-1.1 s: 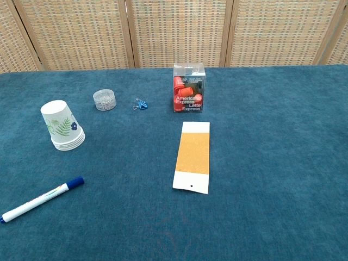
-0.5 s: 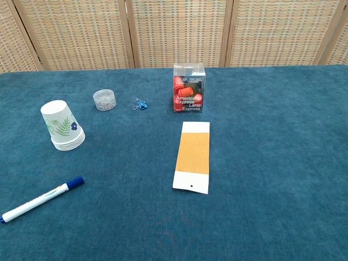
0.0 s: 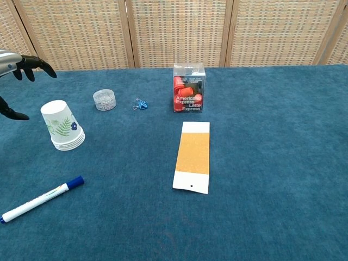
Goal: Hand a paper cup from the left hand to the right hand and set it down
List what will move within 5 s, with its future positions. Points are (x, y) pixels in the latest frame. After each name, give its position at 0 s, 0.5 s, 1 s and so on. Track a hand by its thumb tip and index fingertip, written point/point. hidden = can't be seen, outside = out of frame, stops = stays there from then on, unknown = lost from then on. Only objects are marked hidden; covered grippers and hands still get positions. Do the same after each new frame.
stack of floral paper cups: (63, 125) (63, 125) (63, 126) (65, 106) (100, 73) (159, 70) (218, 78) (232, 82) (234, 79) (235, 78) (232, 77)
single floral paper cup: (64, 127) (64, 127) (64, 128) (67, 109) (104, 74) (163, 71) (222, 79) (236, 83) (240, 78) (244, 75) (254, 72)
left robot hand: (28, 118)/(55, 77) (39, 122)/(60, 90) (49, 127)/(60, 104) (50, 108)/(55, 85) (82, 76)/(80, 55) (138, 72)/(134, 57) (197, 79)/(192, 67) (213, 84)/(206, 74) (217, 88)/(210, 77) (218, 91)/(211, 80) (215, 92)/(208, 80)
right robot hand: outside outside outside outside outside outside (282, 77)/(257, 36) (262, 82)/(234, 48) (255, 77)/(236, 56) (256, 74)/(243, 63) (263, 69)/(254, 61)

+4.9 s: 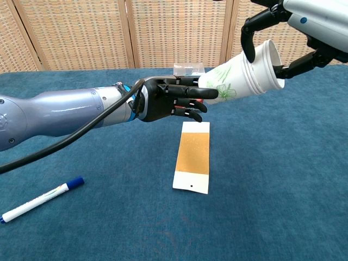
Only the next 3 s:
stack of floral paper cups: (235, 77) (220, 75) (145, 61) (78, 83) (30, 113) (41, 120) (41, 120)
single floral paper cup: (252, 72) (259, 74) (305, 83) (325, 110) (330, 141) (330, 166) (331, 166)
left robot hand: (217, 94)/(210, 82) (206, 85)/(200, 74) (129, 70)/(128, 54) (62, 88)/(68, 65) (16, 115)/(25, 93) (9, 96)/(22, 38) outside
right robot hand: (261, 70)/(251, 61) (271, 66)/(265, 58) (320, 75)/(311, 69) (336, 102)/(323, 97) (343, 128)/(315, 116) (338, 110)/(278, 60) outside

